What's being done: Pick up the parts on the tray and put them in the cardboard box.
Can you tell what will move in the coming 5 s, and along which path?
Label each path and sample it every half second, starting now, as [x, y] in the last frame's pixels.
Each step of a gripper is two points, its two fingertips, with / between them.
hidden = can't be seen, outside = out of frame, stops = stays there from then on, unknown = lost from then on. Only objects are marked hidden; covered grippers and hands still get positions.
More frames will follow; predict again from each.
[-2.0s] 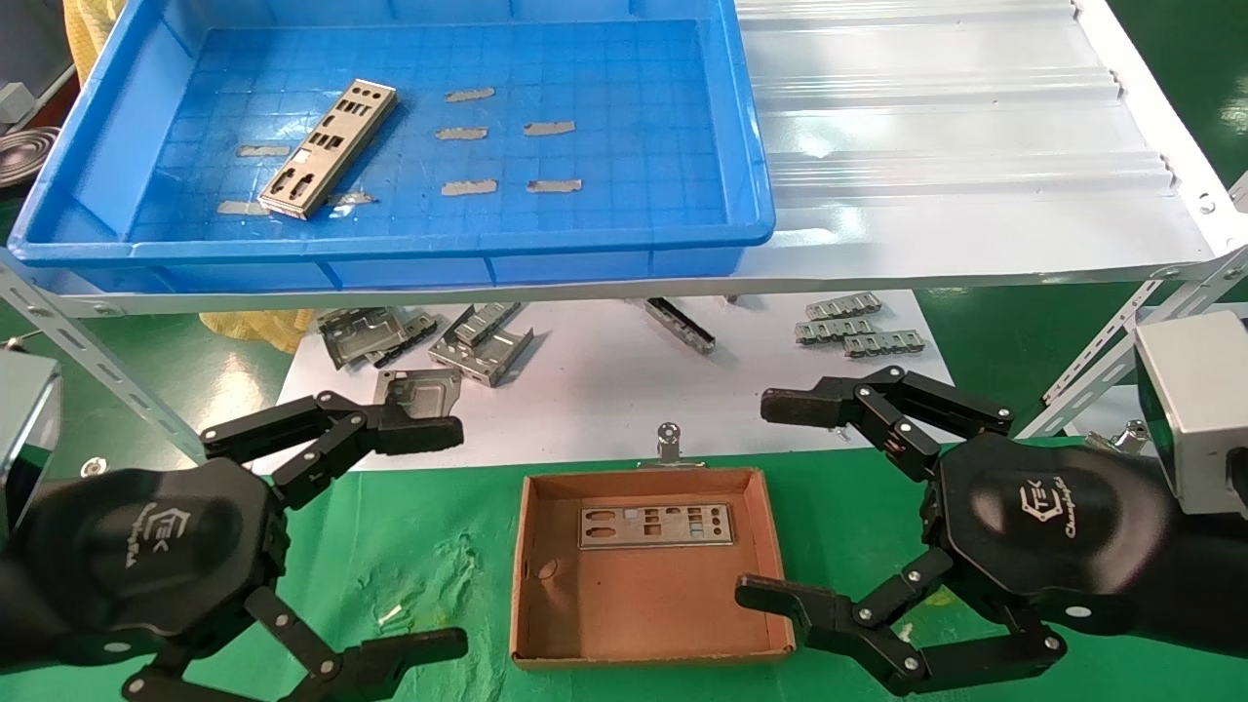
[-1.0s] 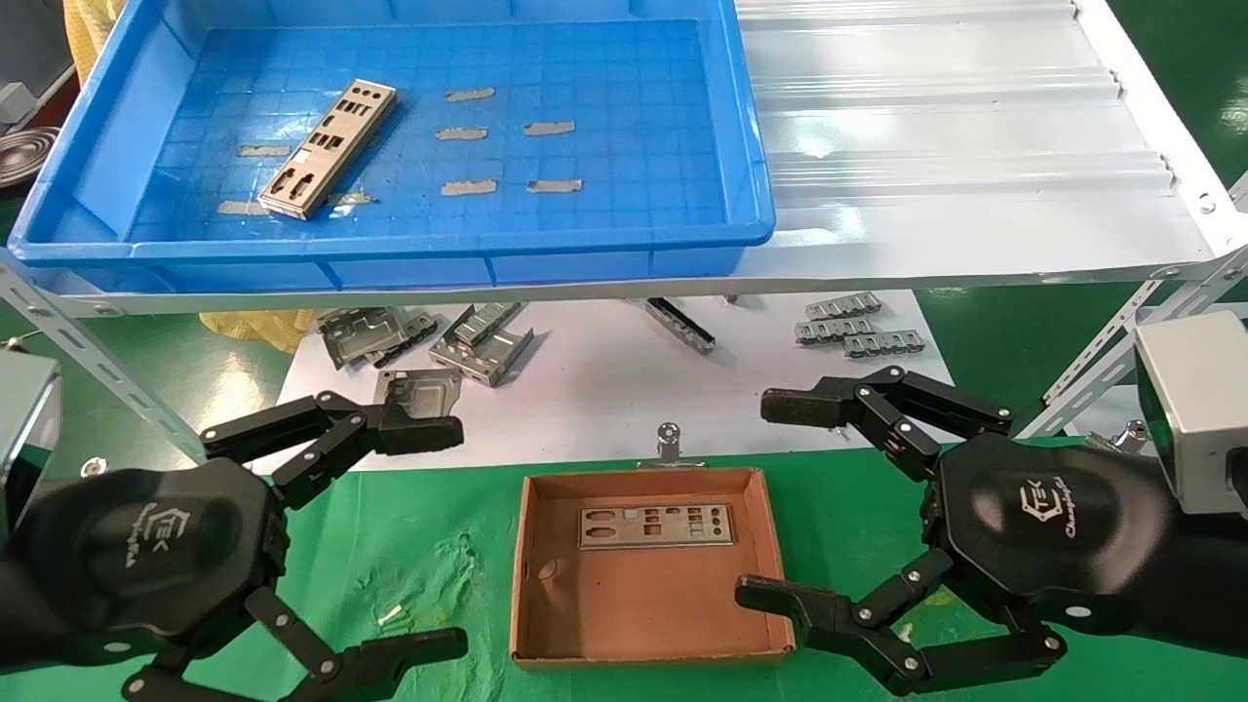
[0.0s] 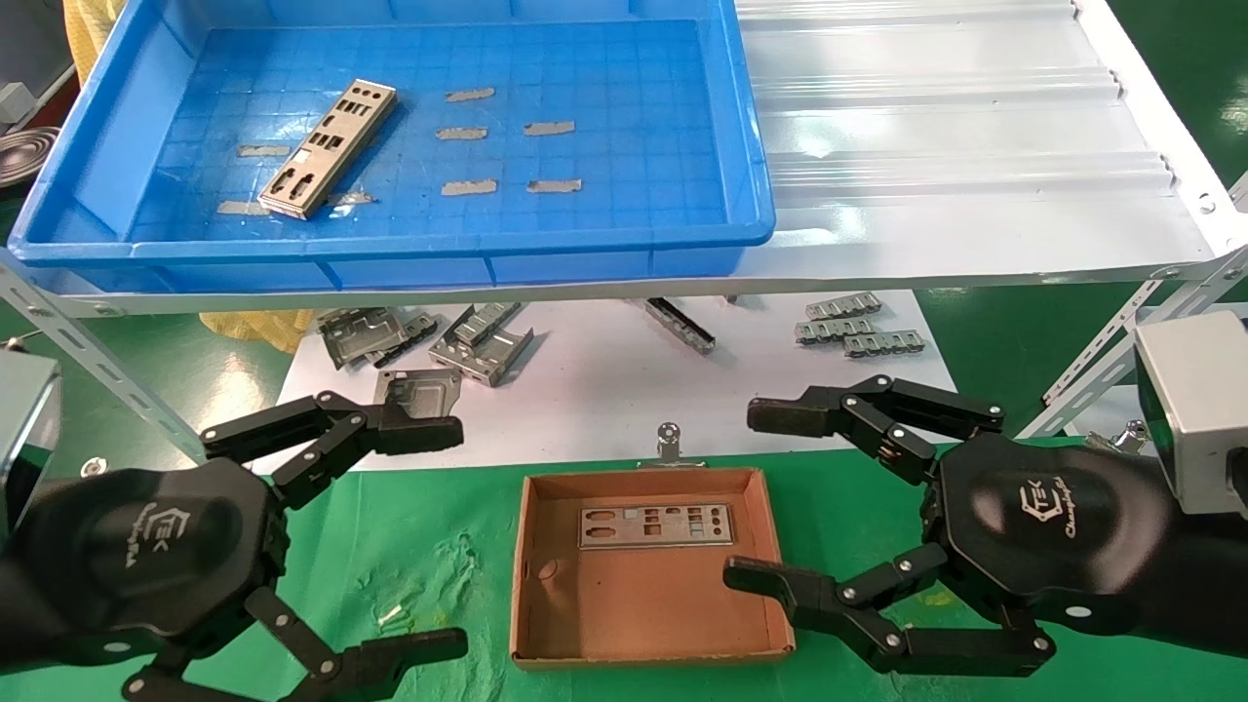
metal I/O shield plate: [328, 148] [328, 148] [328, 148] [328, 148] [328, 148] [328, 148] [328, 148] [328, 148] [323, 142] [316, 117] [331, 125]
robot's left gripper: [451, 623]/[450, 454] [451, 623]/[450, 454] [455, 560]/[447, 405] [474, 201]/[427, 110] [420, 86]/[358, 29] [392, 111]/[327, 66] [388, 125]/[324, 85] [386, 127]/[327, 92] [378, 118]/[336, 93] [359, 95]/[333, 80] [371, 50]/[346, 34]
robot's right gripper: [741, 579]/[753, 411] [723, 536]/[732, 439] [717, 499]/[720, 469] [717, 488]/[718, 479] [717, 488]/[718, 479] [717, 488]/[718, 479] [717, 497]/[720, 471] [722, 531]/[730, 442] [738, 574]/[750, 414] [748, 591]/[760, 405] [749, 592]/[761, 404]

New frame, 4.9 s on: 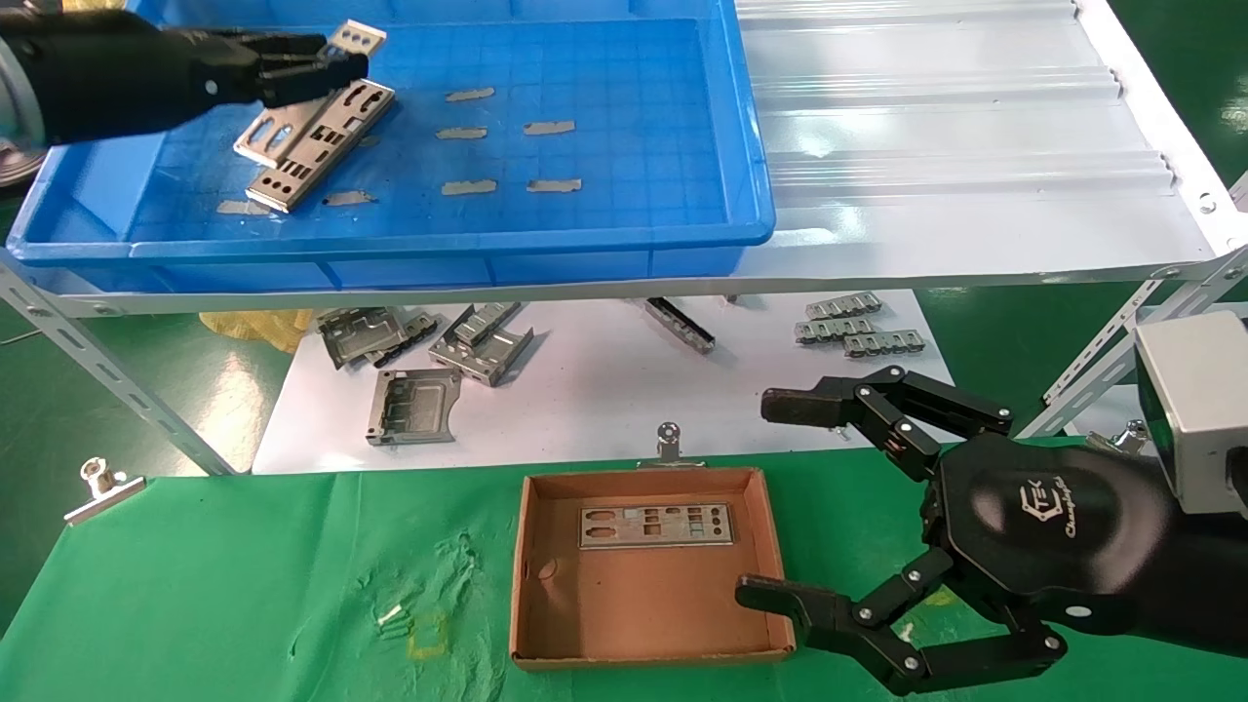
metal I/O shield plate: [310, 94] [414, 252] [519, 410] [590, 513] [612, 533] [634, 554] stops
robot's left gripper: [364, 59]/[338, 44] [439, 102]/[421, 78] [549, 382]/[544, 344] [631, 517]/[629, 483] [673, 548]/[672, 515] [672, 557]/[670, 510] [660, 576]/[648, 496] [642, 568]/[626, 474] [600, 539]/[581, 439] [547, 533]/[529, 420] [488, 569]/[478, 429]

